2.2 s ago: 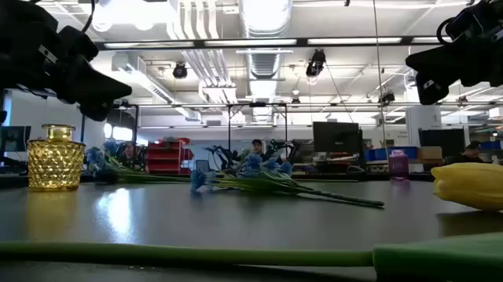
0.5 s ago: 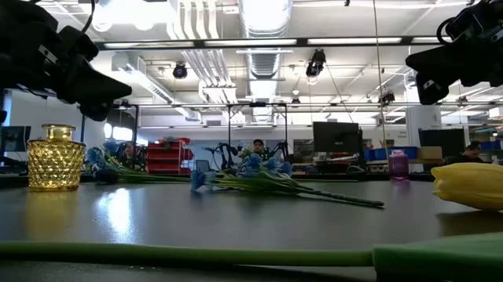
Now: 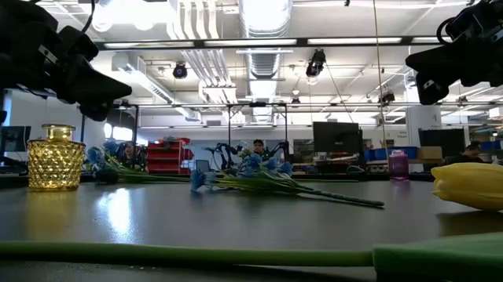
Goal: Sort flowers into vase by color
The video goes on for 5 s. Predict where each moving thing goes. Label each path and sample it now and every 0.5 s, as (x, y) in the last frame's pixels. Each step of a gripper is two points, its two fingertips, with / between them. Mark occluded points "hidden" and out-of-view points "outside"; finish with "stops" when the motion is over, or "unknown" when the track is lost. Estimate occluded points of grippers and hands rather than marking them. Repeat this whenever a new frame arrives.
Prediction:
red tulip: hidden hidden hidden hidden hidden hidden hidden hidden hidden (413, 140) (391, 92)
left gripper: (131, 90)/(129, 93) (131, 90)/(129, 93) (131, 90)/(129, 93) (131, 90)/(129, 93) (131, 90)/(129, 93) (134, 87)/(131, 90) (138, 81)/(135, 85) (140, 62)/(138, 65) outside (152, 3)/(149, 5) (172, 2)/(169, 4)
right gripper: (406, 60)/(408, 64) (406, 56)/(408, 60) (401, 38)/(417, 85) (399, 72)/(408, 98) (435, 119)/(448, 127) (455, 147)/(477, 146) (451, 159)/(476, 155) (457, 170)/(484, 168) (446, 172)/(457, 172) (408, 133)/(412, 134) (389, 69)/(393, 70)

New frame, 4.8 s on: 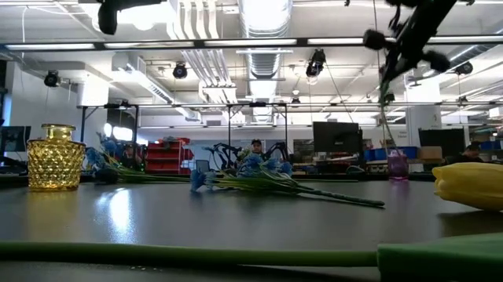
red tulip: (386, 105) (398, 72) (391, 91) (393, 101) (391, 110) (388, 112) (388, 112) (388, 112) (390, 110) (401, 110) (404, 109)
left gripper: (167, 0)/(163, 1) (180, 5)/(178, 9) outside outside outside outside outside outside outside outside outside
right gripper: (381, 85)/(385, 86) (401, 45)/(405, 45) (394, 65)/(398, 65) (393, 81)/(397, 81) (391, 93)/(398, 91) (385, 94)/(401, 93) (385, 93)/(402, 91) (377, 91)/(405, 93) (371, 81)/(401, 86) (360, 57)/(385, 69) (346, 18)/(351, 37)

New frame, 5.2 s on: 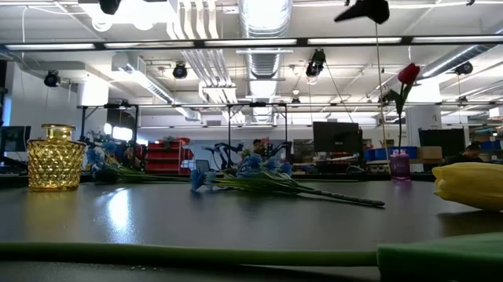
red tulip: (317, 258) (317, 258) (317, 258) (317, 258) (310, 245) (274, 181) (239, 116) (240, 48) (233, 21) hidden hidden
left gripper: outside outside outside outside outside outside outside (190, 11)/(189, 37) (225, 15)/(223, 41) outside outside
right gripper: (340, 0)/(334, 21) outside (464, 57)/(473, 56) outside outside outside (299, 86)/(305, 83) (278, 39)/(284, 37) (273, 18)/(278, 16) outside outside

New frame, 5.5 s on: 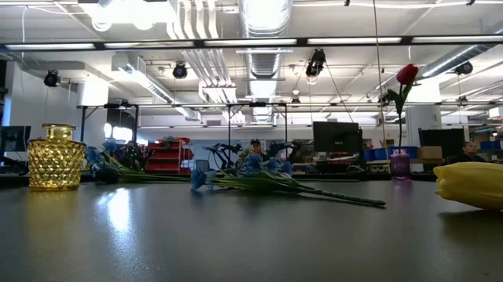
red tulip: hidden hidden hidden hidden hidden (366, 29) (393, 61) (397, 79) (392, 86) (390, 95) (393, 99)
right gripper: outside outside outside outside outside outside (389, 42)/(393, 42) (393, 58)/(397, 58) (388, 67)/(393, 67) (381, 78)/(392, 78) (379, 70)/(396, 73)

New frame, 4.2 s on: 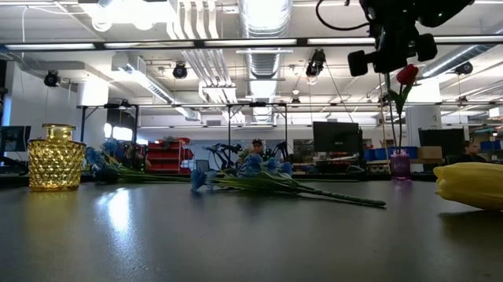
red tulip: (389, 90) (391, 98) (394, 99) stops
yellow tulip: (475, 186) (475, 186) (475, 186) (475, 186) (475, 186) (475, 186) (475, 186) (475, 186) (458, 164) (395, 92) (332, 29)
right gripper: (384, 73)/(389, 73) (380, 81)/(394, 81) (378, 63)/(397, 67) (376, 45)/(400, 54) (369, 7)/(390, 17) outside outside outside outside (382, 92)/(389, 92) outside

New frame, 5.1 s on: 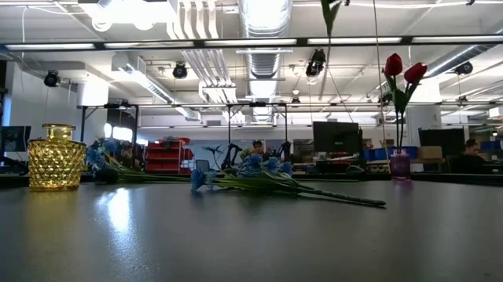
yellow tulip: (329, 27) (367, 63) (377, 83) (379, 96) (380, 110) (380, 110) (378, 108) (378, 107) (382, 106) (387, 104) (388, 103)
right gripper: outside (356, 43)/(361, 43) (362, 61)/(367, 60) (365, 76)/(371, 74) (368, 92)/(376, 88) (362, 92)/(379, 86) (352, 92)/(375, 84) (340, 80)/(368, 78) (315, 51)/(350, 49) (290, 22)/(332, 21) (284, 6)/(329, 5)

